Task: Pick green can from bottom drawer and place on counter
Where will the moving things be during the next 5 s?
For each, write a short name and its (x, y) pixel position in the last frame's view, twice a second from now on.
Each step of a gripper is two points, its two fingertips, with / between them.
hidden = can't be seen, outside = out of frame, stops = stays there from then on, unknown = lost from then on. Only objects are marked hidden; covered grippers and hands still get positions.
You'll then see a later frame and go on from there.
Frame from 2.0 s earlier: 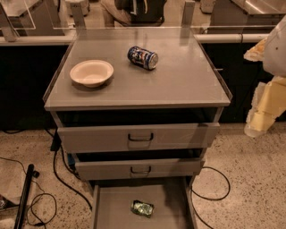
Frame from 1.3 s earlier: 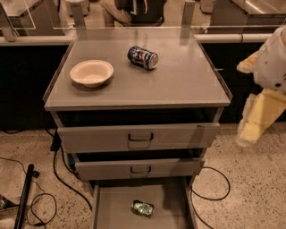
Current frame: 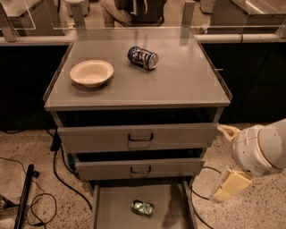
robot gripper: (214, 200)/(218, 127) (208, 204)/(212, 135) (202, 208)/(206, 143) (194, 211)/(204, 153) (188, 211)/(200, 157) (185, 214)/(196, 161) (184, 217)/(195, 166) (175, 221)/(188, 173) (171, 223)/(185, 180) (167, 225)/(181, 186) (166, 225)/(180, 187)

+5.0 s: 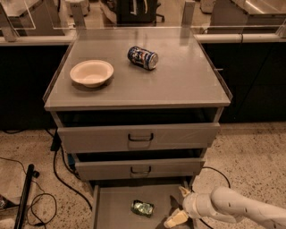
robot gripper: (166, 225)/(180, 187) (163, 227)/(176, 188) (159, 227)/(170, 190) (156, 227)/(167, 190) (152, 227)/(163, 191) (146, 227)/(157, 191) (143, 226)/(155, 191) (141, 226)/(153, 192) (141, 226)/(152, 194) (140, 219)/(148, 198) (140, 216)/(147, 200)

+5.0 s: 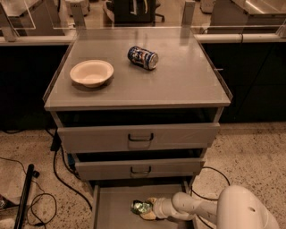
green can: (142, 208) (145, 208) (153, 205) (160, 202) (168, 199) (180, 194) (189, 189) (188, 182) (188, 175) (190, 168) (194, 160)
robot gripper: (140, 216)/(147, 200) (144, 215)/(150, 200) (151, 213)/(158, 198) (160, 211)/(166, 194) (168, 208)/(173, 190) (178, 203)/(183, 185) (188, 199)/(192, 179) (188, 193)/(192, 172) (188, 187)/(191, 164) (189, 180)/(193, 157) (193, 173)/(197, 147)

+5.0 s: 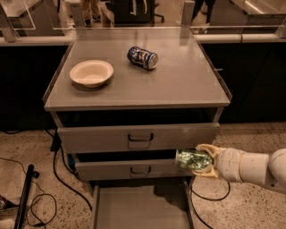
green can: (194, 160) (196, 154) (197, 148) (195, 133) (192, 122) (189, 108) (189, 87) (177, 68) (169, 63) (171, 68) (171, 70)
robot gripper: (193, 173)/(197, 147) (194, 167)/(198, 141) (195, 161)/(199, 134) (192, 147)/(198, 119) (190, 136)/(196, 108) (188, 122)/(195, 94) (187, 98)/(195, 73) (175, 80)/(186, 56) (167, 73)/(180, 52) (169, 77)/(182, 58) (168, 79)/(181, 60)

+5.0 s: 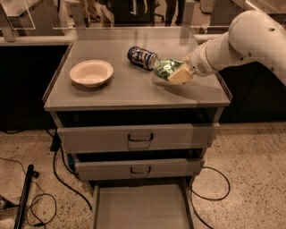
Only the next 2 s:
green can: (171, 70) (168, 75) stops
robot gripper: (168, 79)/(181, 60) (166, 84)/(178, 66) (165, 86)/(177, 68) stops

